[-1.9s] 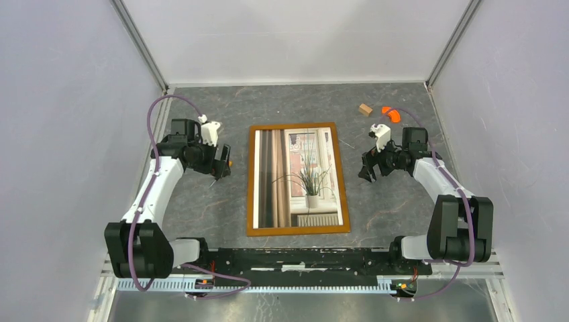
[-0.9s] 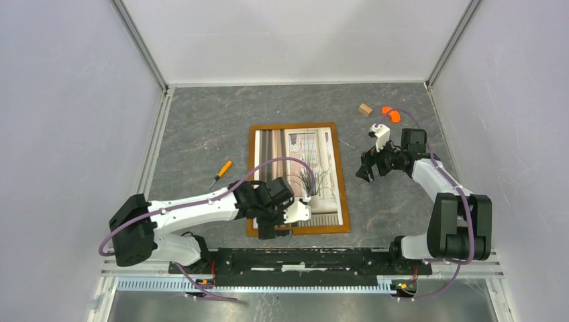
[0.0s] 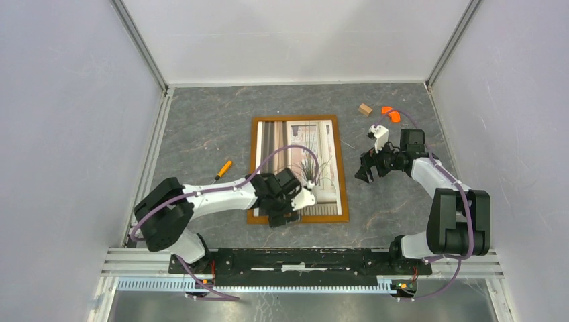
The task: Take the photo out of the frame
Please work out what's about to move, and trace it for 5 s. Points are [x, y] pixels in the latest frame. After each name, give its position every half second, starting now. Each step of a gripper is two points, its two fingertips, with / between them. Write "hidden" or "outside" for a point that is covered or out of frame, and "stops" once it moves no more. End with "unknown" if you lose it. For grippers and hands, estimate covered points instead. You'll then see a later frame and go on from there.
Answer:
wooden picture frame: [297, 168] [299, 153] [300, 151] [300, 150] [301, 149] [301, 150] [302, 153] [304, 150] [320, 139] [338, 112] [339, 103]
robot's left gripper: [276, 200]/[281, 222] [286, 183]/[291, 200] [304, 187]/[308, 204] [306, 195]/[307, 199] [308, 191]/[309, 195] [308, 193]/[309, 197] [310, 196]/[310, 200] [311, 178]/[316, 203] [280, 144]/[294, 166] [252, 135]/[271, 154] [227, 129]/[250, 140]
robot's right gripper: [355, 175]/[370, 163] [355, 176]/[370, 164] [355, 176]/[369, 167] [350, 177]/[363, 172] [345, 173]/[351, 175] [339, 175]/[341, 182] [336, 181]/[337, 185] [338, 178]/[339, 180] [351, 159]/[353, 161] [368, 133]/[372, 133] [374, 115]/[378, 111]

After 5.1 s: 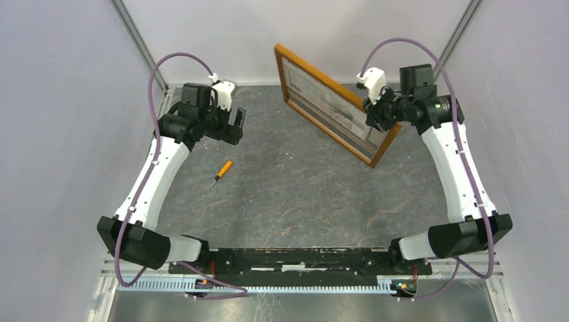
wooden picture frame: [335, 105] [307, 124] [305, 137] [307, 146] [309, 154] [309, 154] [310, 154] [311, 155] [311, 167] [306, 178] [306, 178]
robot's left gripper: [218, 126]/[242, 135] [219, 128]/[242, 134] [213, 134]/[236, 136] [210, 138]/[233, 140] [212, 139]/[235, 141] [234, 128]/[253, 134] [252, 121]/[267, 127] [254, 139]/[262, 142] [253, 162]/[255, 163] [243, 181]/[250, 185] [220, 154]/[236, 162]
robot's right gripper: [367, 121]/[371, 116] [343, 145]/[346, 139] [329, 168]/[331, 162] [332, 182]/[334, 176] [328, 214]/[328, 190] [335, 181]/[349, 160] [355, 177]/[373, 168] [353, 170]/[371, 163] [357, 170]/[373, 164] [353, 173]/[367, 165] [347, 157]/[363, 145]

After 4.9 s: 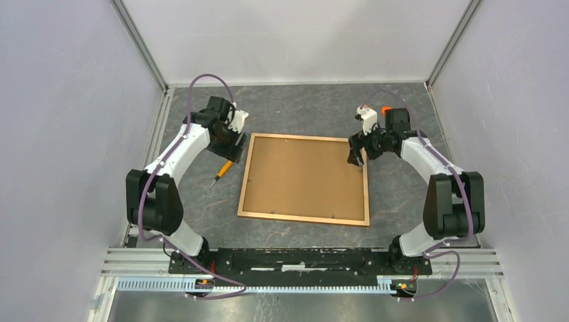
orange-handled screwdriver: [221, 173] [221, 173] [221, 173] [241, 141] [255, 121] [259, 119] [265, 140] [270, 160] [270, 167] [264, 169] [263, 169]
robot's left gripper: [222, 155]/[239, 162] [219, 160]/[230, 167] [223, 169]/[225, 171] [240, 109]/[242, 109] [257, 117]/[258, 117] [258, 114]/[258, 114] [253, 124]/[260, 127] [254, 156]/[263, 162] [263, 169]/[268, 171] stops
robot's right gripper: [348, 160]/[364, 149] [337, 156]/[351, 140] [334, 158]/[348, 142] [306, 138]/[316, 118] [271, 147]/[273, 127] [261, 150]/[262, 138] [266, 151]/[266, 151] [275, 169]/[275, 169] [274, 176]/[274, 176] [272, 179]/[272, 179] [271, 180]/[271, 178]

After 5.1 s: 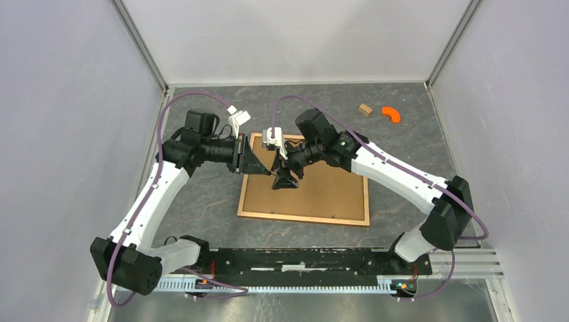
orange-handled screwdriver: [262, 169] [249, 167] [245, 170] [247, 173] [248, 173] stops
robot's left gripper: [266, 171]/[268, 171] [244, 167]/[247, 169] [244, 171]/[247, 174] [247, 174]/[250, 177] [247, 176]/[250, 179] [247, 176]/[250, 179] [247, 174]/[250, 177] [247, 174]/[250, 176] [249, 171]/[253, 174] stops
robot's right gripper: [272, 187]/[272, 170] [305, 208]/[305, 188] [299, 224]/[296, 205] [295, 227]/[292, 213] [295, 221]/[294, 215] stops

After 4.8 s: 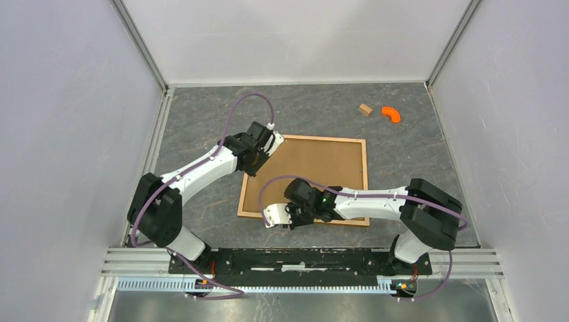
wooden picture frame: [306, 178] [306, 178] [306, 178] [306, 178] [306, 178] [306, 178] [306, 178] [306, 178] [305, 178] [300, 181] [291, 181]
orange-handled screwdriver: [252, 171] [250, 173] [250, 173] [251, 173] [252, 173] [253, 175] [248, 167] [244, 160] stops
robot's left gripper: [249, 167]/[252, 170] [247, 170]/[250, 172] [247, 170]/[251, 172] [247, 170]/[251, 171] [255, 172]/[258, 174] [258, 177]/[262, 179] [248, 160]/[251, 161] stops
robot's right gripper: [295, 221]/[293, 216] [295, 221]/[293, 216] [295, 221]/[294, 216] [295, 221]/[294, 216] [295, 221]/[294, 216] [296, 222]/[294, 214] [319, 178]/[330, 157] [362, 180]/[381, 174] [360, 181]/[365, 180] [353, 155]/[355, 154] [326, 138]/[327, 136]

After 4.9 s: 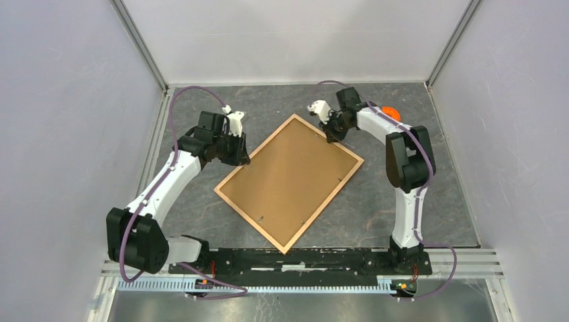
wooden picture frame: [290, 181] [300, 181] [300, 181] [300, 181] [300, 181] [300, 181] [300, 181] [300, 181] [299, 175] [298, 167] [298, 165]
orange-handled screwdriver: [244, 161] [244, 164] [249, 161] [258, 152] [260, 158] [260, 158] [257, 159] [250, 164] [247, 169] [250, 172] [251, 173]
robot's left gripper: [246, 160]/[249, 161] [245, 163]/[249, 164] [251, 161]/[254, 161] [261, 152]/[263, 153] [262, 159]/[264, 159] [260, 157]/[267, 157] [262, 159]/[264, 159] [250, 165]/[253, 166] [249, 169]/[252, 170] [253, 173]/[256, 176] [254, 172]/[257, 175]
robot's right gripper: [330, 139]/[331, 137] [317, 130]/[317, 126] [304, 115]/[311, 92] [286, 163]/[288, 140] [270, 173]/[269, 167] [266, 165]/[266, 165] [269, 176]/[269, 164] [300, 236]/[294, 214] [315, 239]/[310, 223] [320, 221]/[319, 217] [321, 221]/[320, 217]

